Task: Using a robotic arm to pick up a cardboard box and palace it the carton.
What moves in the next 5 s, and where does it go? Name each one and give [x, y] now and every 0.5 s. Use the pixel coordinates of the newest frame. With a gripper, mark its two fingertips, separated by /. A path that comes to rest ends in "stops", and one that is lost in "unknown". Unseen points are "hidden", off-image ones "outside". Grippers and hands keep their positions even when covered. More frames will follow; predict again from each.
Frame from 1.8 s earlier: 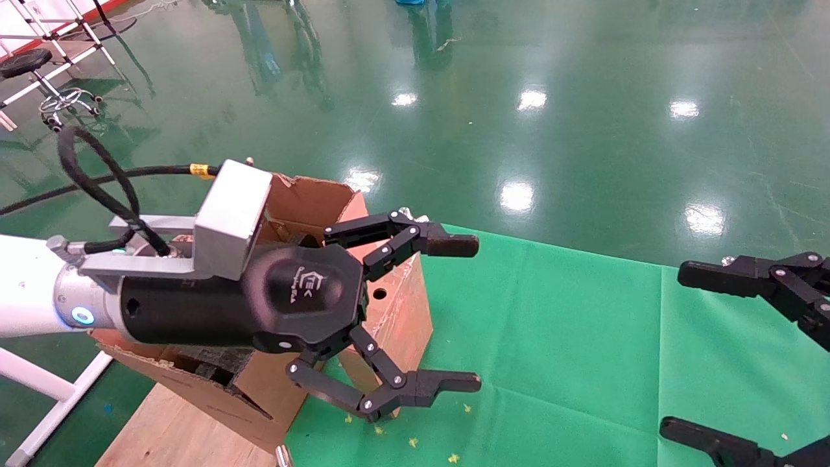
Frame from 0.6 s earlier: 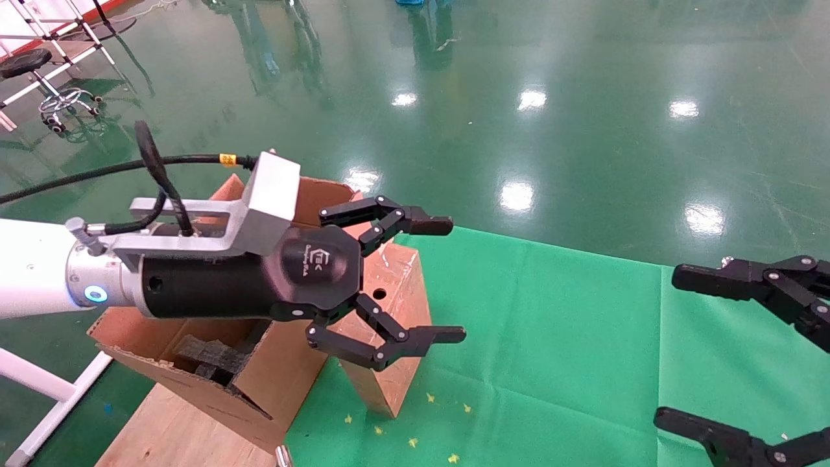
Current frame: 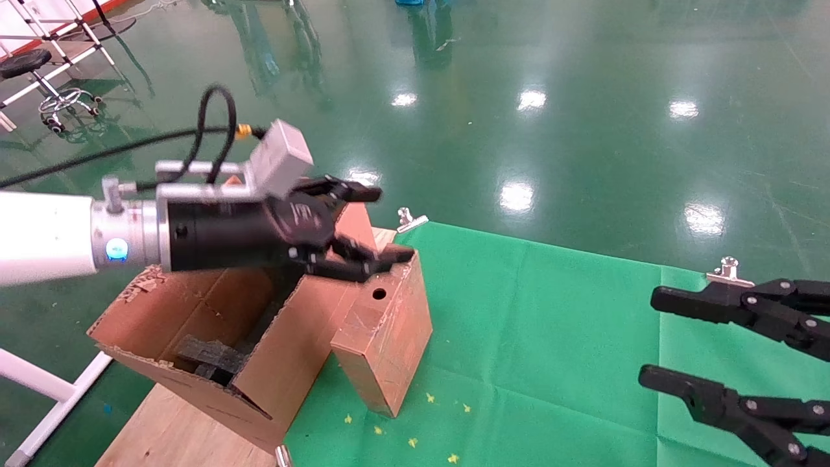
small taped cardboard box: [383, 330] [383, 330] [383, 330] [383, 330] [383, 330] [383, 330] [383, 328] [302, 296] [201, 255] [149, 241] [173, 266]
robot's left gripper: [409, 251]/[386, 201] [414, 227]/[381, 196] [423, 255]/[387, 229] [419, 297]/[381, 270] [411, 317]/[376, 286] [411, 315]/[377, 286] [411, 311]/[383, 288] [402, 247]/[390, 234] [272, 125]/[263, 116] [170, 196]/[162, 190] [177, 227]/[169, 222]
robot's right gripper: [776, 428]/[782, 339] [765, 393]/[768, 364] [765, 381]/[765, 374] [765, 381]/[765, 374] [765, 381]/[765, 373] [765, 387]/[767, 368] [770, 411]/[775, 349] [790, 452]/[797, 327] outside/[812, 319] stops

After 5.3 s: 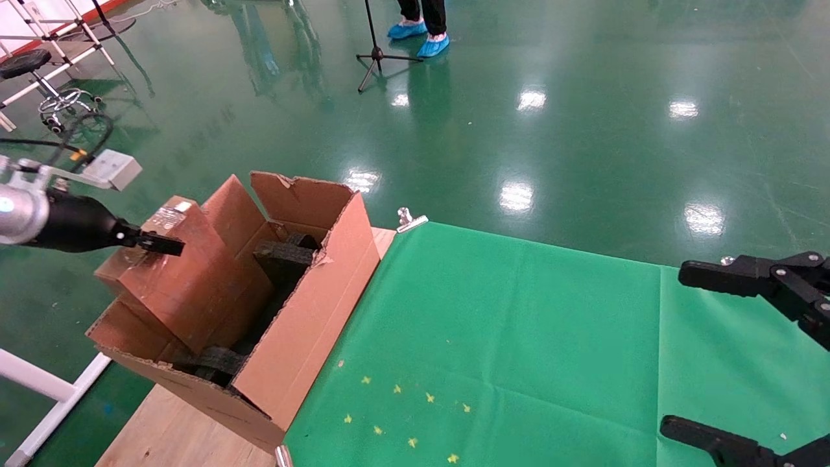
small taped cardboard box: [187, 282] [199, 273] [207, 272] [216, 294] [218, 304] [222, 306] [224, 295] [251, 325] [257, 332] stops
robot's left gripper: [186, 243]/[178, 240] [198, 230]/[190, 227] [205, 226]/[197, 222] [222, 268]/[215, 265] [224, 277]/[218, 274] [227, 279]/[220, 276] [232, 263]/[220, 258] [258, 221]/[234, 207] [297, 216]/[270, 190] [357, 222]/[333, 189] [411, 243]/[392, 195]

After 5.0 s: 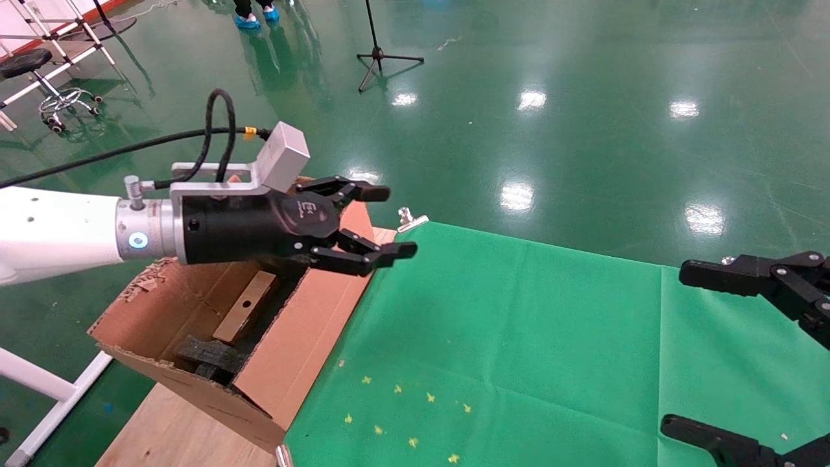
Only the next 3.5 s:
robot's left gripper: [411, 243]/[392, 195] [454, 293]/[443, 218] [474, 380]/[475, 262] [473, 379]/[475, 261] [473, 372]/[473, 257] stops

